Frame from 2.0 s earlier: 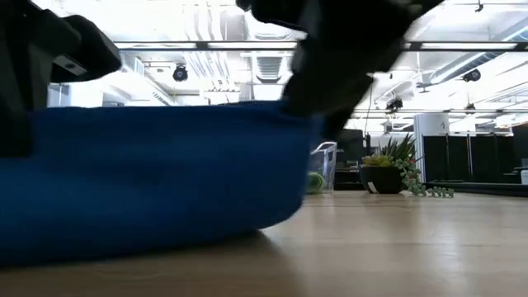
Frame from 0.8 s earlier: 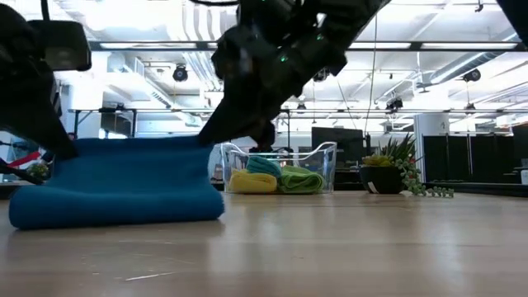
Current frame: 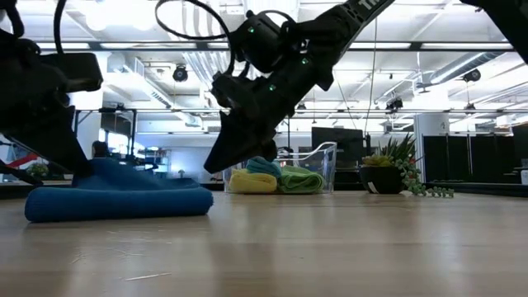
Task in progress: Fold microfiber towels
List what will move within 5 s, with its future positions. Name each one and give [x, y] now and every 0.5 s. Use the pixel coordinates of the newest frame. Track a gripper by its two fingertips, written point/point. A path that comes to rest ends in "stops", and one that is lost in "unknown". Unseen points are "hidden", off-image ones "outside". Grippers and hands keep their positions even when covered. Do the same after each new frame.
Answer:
blue microfiber towel: [118, 196] [118, 202] [118, 202] [122, 202] [152, 203] [226, 203] [299, 204] [299, 204] [299, 204] [299, 204] [295, 205]
robot's left gripper: [91, 175]/[91, 175] [76, 175]/[80, 175] [75, 175]/[80, 170] [71, 176]/[75, 172] [72, 176]/[76, 170] [81, 171]/[86, 166] [93, 164]/[98, 159] [127, 128]/[121, 121] [196, 98]/[184, 90] [223, 174]/[207, 182] [224, 202]/[211, 215]
robot's right gripper: [207, 166]/[209, 168] [187, 134]/[190, 142] [146, 122]/[153, 136] [142, 160]/[155, 169] [180, 226]/[190, 223] [241, 249]/[256, 243] [300, 184]/[309, 180] [472, 116]/[436, 151] [408, 137]/[366, 150] [392, 176]/[341, 171] [383, 208]/[341, 194]

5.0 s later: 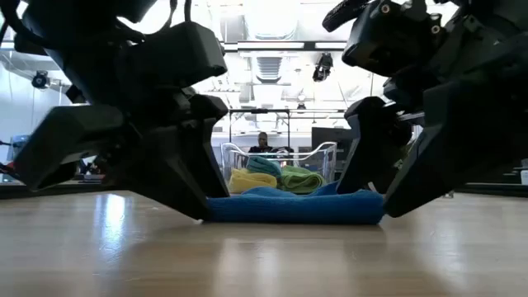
blue microfiber towel: [295, 205] [294, 206] [294, 205] [298, 205] [302, 206] [309, 205] [314, 205] [327, 191] [334, 180] [337, 183] [337, 184]
robot's left gripper: [224, 202]/[211, 215] [218, 210]/[205, 221] [210, 217]/[208, 218] [215, 215]/[214, 216] [211, 216]/[211, 216] [216, 210]/[216, 210] [219, 205]/[219, 205] [247, 176]/[247, 176] [265, 157]/[265, 157] [271, 158]/[271, 158] [270, 159]/[270, 159]
robot's right gripper: [383, 208]/[341, 194] [362, 206]/[335, 194] [386, 224]/[352, 207] [387, 232]/[362, 219] [391, 196]/[365, 207] [393, 198]/[384, 218] [366, 167]/[368, 194] [374, 198]/[377, 210] [384, 206]/[387, 215] [363, 178]/[364, 188] [313, 212]/[316, 215]

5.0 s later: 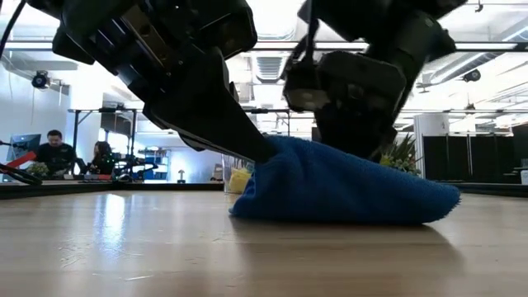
blue microfiber towel: [337, 184] [332, 185] [318, 185] [318, 177] [318, 176] [330, 170] [325, 179] [334, 167] [336, 166] stops
robot's left gripper: [270, 159]/[270, 159] [269, 143]/[269, 143] [244, 170]/[244, 170] [257, 151]/[257, 151] [258, 149]/[258, 149] [233, 143]/[233, 143] [253, 150]/[253, 150] [236, 129]/[236, 129] [239, 111]/[239, 111] stops
robot's right gripper: [313, 212]/[316, 215] [332, 168]/[334, 173] [373, 129]/[374, 140] [369, 104]/[362, 133] [385, 186]/[377, 188] [415, 148]/[414, 149] [395, 170]/[395, 170] [421, 151]/[420, 152] [410, 101]/[398, 117] [414, 60]/[382, 128] [410, 118]/[375, 179]

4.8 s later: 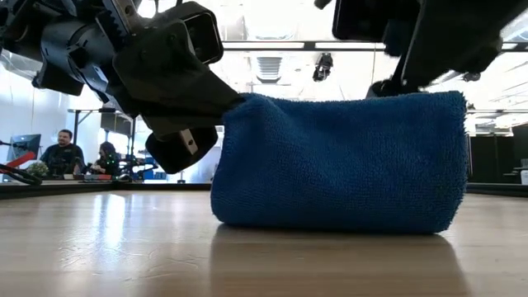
blue microfiber towel: [340, 163] [339, 170] [339, 178] [338, 185] [335, 189] [333, 194] [330, 198] [336, 200] [347, 201] [365, 203] [388, 206]
robot's left gripper: [241, 112]/[241, 112] [242, 113]/[242, 113] [253, 125]/[253, 125] [245, 158]/[245, 158] [253, 171]/[253, 171] [255, 178]/[255, 178] [258, 178]/[258, 178] [255, 187]/[260, 177] [286, 138]/[287, 108] [329, 129]/[334, 112] [306, 194]/[307, 194]
robot's right gripper: [409, 84]/[374, 156] [431, 172]/[388, 220] [428, 182]/[399, 220] [417, 165]/[394, 209] [426, 164]/[410, 198] [369, 99]/[362, 129] [363, 152]/[352, 167] [382, 186]/[370, 191] [360, 156]/[354, 168] [343, 145]/[341, 159] [369, 184]/[363, 189]

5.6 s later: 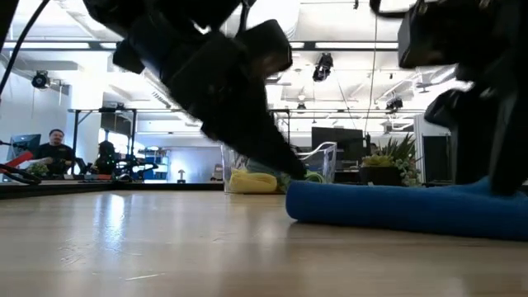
blue microfiber towel: [417, 209] [417, 209] [417, 209] [403, 207] [381, 203] [354, 200] [334, 199] [344, 201] stops
robot's left gripper: [299, 177]/[300, 174] [274, 157]/[287, 136] [284, 174]/[303, 148] [302, 175]/[324, 151] [304, 207]/[330, 180] [293, 218]/[323, 187] [277, 228]/[312, 189] [271, 190]/[301, 144] [289, 185]/[309, 162] [270, 206]/[289, 186] [271, 208]/[289, 190]
robot's right gripper: [491, 193]/[458, 196] [490, 78]/[472, 106] outside/[523, 106] outside [515, 194]/outside [403, 197]/[424, 224] [358, 187]/[374, 199] [383, 128]/[399, 153] [382, 164]/[409, 200] [358, 170]/[394, 211] [335, 171]/[369, 207]

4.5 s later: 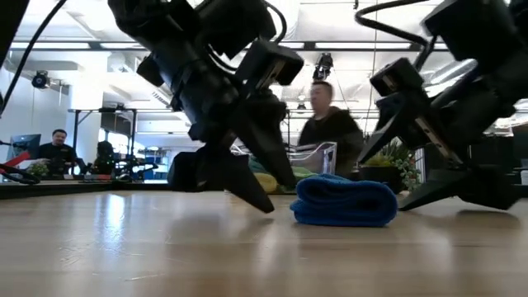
robot's left gripper: [270, 206]/[289, 186] [271, 208]/[289, 190] [274, 206]/[293, 188] [279, 203]/[298, 185] [281, 200]/[299, 182] [282, 200]/[299, 184] [268, 210]/[284, 196] [268, 225]/[286, 213] [294, 159]/[295, 158] [307, 158]/[307, 158] [304, 212]/[304, 212]
robot's right gripper: [358, 170]/[394, 211] [335, 171]/[369, 207] [322, 172]/[356, 208] [330, 176]/[358, 208] [338, 164]/[359, 190] [332, 178]/[356, 207] [331, 177]/[354, 205] [331, 176]/[354, 205] [332, 177]/[354, 205] [332, 177]/[355, 205] [337, 170]/[361, 203]

